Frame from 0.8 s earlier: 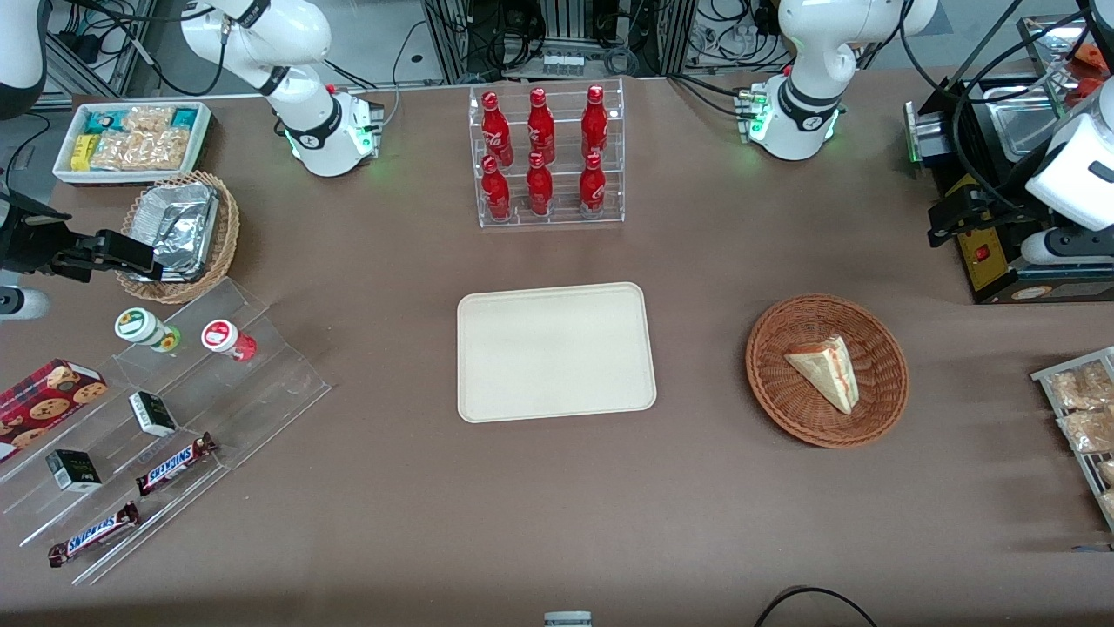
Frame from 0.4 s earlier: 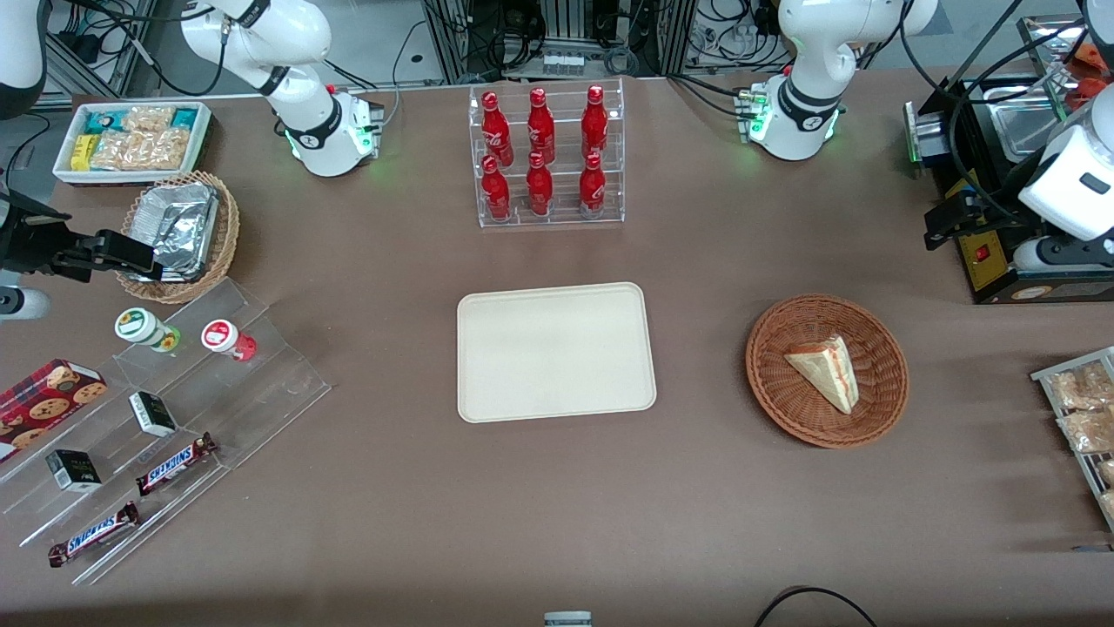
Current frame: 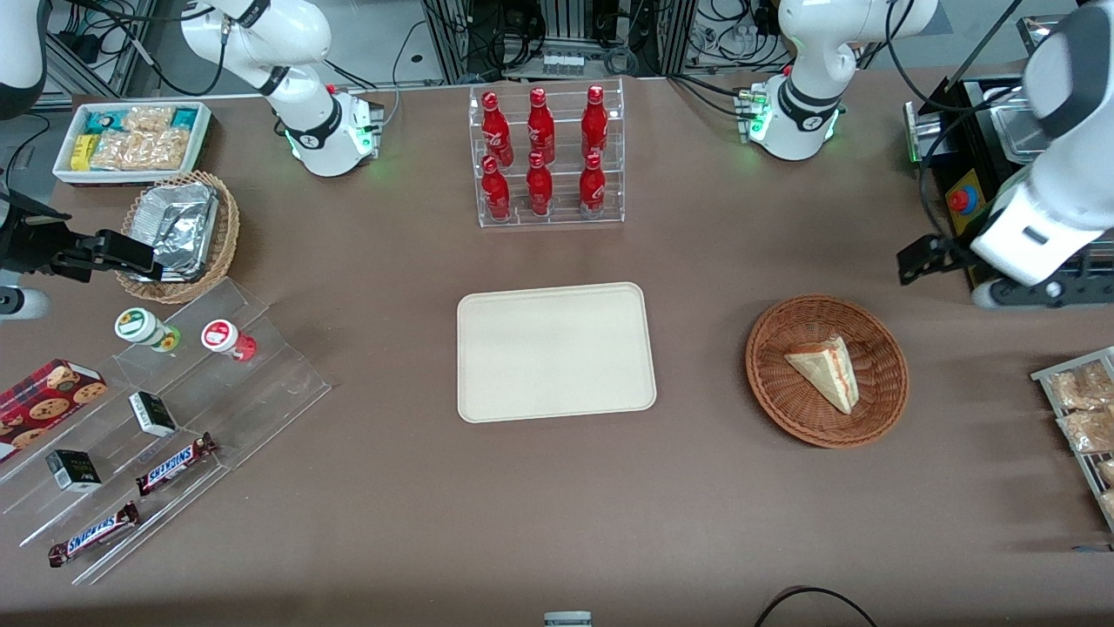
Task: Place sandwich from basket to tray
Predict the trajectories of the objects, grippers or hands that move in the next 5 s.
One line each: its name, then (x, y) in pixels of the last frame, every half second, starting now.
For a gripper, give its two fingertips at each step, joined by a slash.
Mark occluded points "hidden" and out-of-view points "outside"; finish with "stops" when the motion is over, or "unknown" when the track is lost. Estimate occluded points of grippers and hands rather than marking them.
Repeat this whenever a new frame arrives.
triangular sandwich: (829, 371) (829, 371) (829, 371) (829, 371) (831, 373) (833, 374) (773, 366) (689, 354) (606, 342) (576, 336) (560, 333)
gripper: (905, 280)/(972, 277) (863, 325)/(914, 308) (837, 344)/(877, 319) (821, 359)/(857, 334) (814, 366)/(847, 340) (823, 366)/(836, 356) (815, 346)/(823, 342) (698, 314)/(706, 312) (594, 313)/(603, 312) (563, 319)/(571, 318) (558, 314)/(566, 314)

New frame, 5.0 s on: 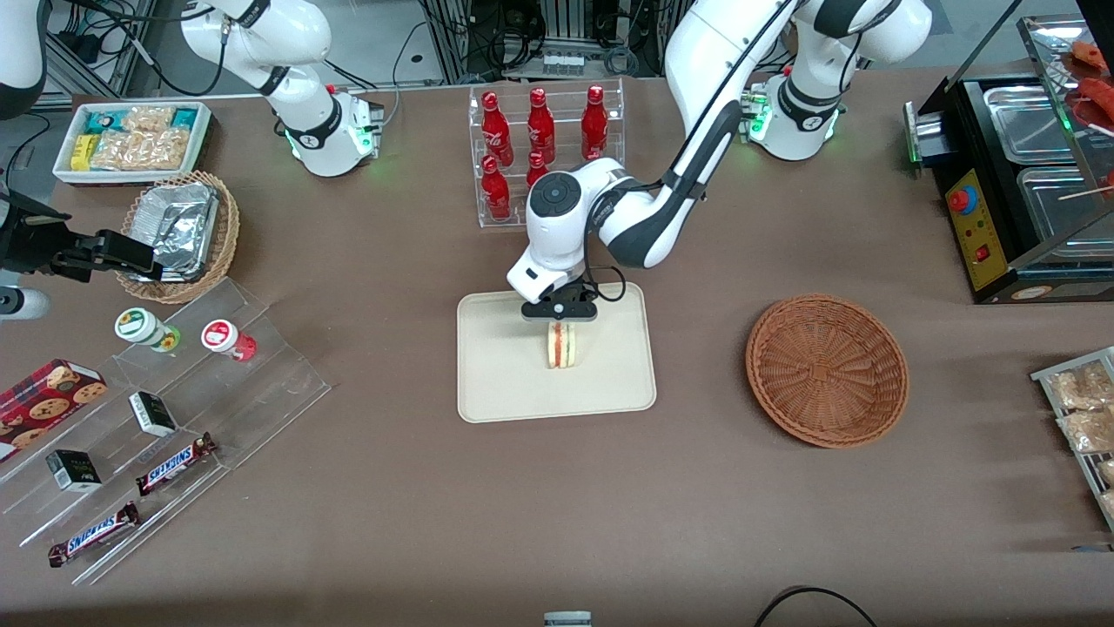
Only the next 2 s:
gripper: (558, 314)/(566, 314) (543, 315)/(569, 315) (544, 321)/(592, 317) (628, 331)/(684, 316) (772, 309)/(838, 299)

